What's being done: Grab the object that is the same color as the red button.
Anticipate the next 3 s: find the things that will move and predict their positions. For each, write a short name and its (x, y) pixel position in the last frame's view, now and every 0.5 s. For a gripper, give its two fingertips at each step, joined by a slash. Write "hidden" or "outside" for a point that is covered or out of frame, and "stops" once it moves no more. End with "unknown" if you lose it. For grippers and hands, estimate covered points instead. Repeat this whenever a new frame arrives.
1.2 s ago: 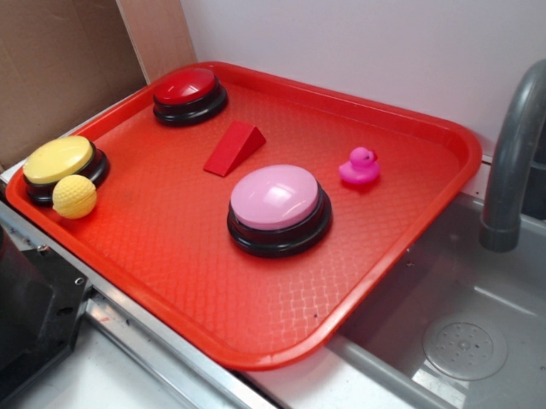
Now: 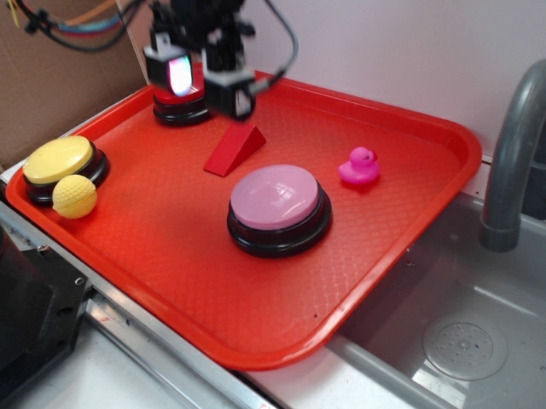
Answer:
red triangular block: (235, 147) (235, 147) (235, 147) (235, 147) (235, 148) (231, 149) (220, 151)
robot's right gripper: (179, 99)/(229, 118) (176, 124)/(223, 137) (191, 108)/(233, 121) (212, 134)/(256, 149) (225, 144)/(267, 159) (236, 151)/(268, 162) (154, 112)/(179, 126)

